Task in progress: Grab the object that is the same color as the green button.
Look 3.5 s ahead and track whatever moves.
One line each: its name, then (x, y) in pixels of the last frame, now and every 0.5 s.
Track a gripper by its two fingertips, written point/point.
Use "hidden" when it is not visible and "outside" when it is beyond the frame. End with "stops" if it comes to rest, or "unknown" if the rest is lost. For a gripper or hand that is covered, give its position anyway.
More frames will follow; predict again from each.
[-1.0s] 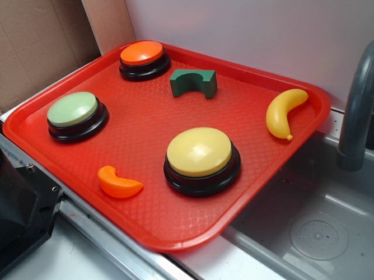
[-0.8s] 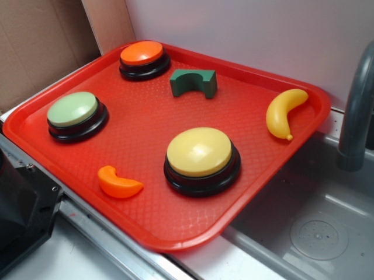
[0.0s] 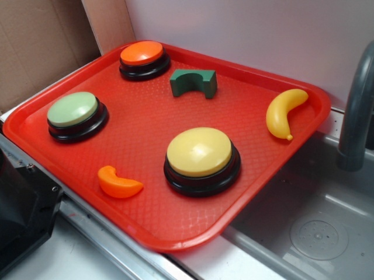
green arch block: (193, 83) (193, 83) (193, 83) (193, 83) (193, 83) (183, 74) (166, 60) (148, 45)
robot's right gripper: outside outside/(99, 5) (147, 15)/(144, 41) (177, 42)/(171, 68) (192, 60)/(184, 85) (201, 69)/(194, 94) (199, 85)/(195, 99) (161, 60)/(165, 70)

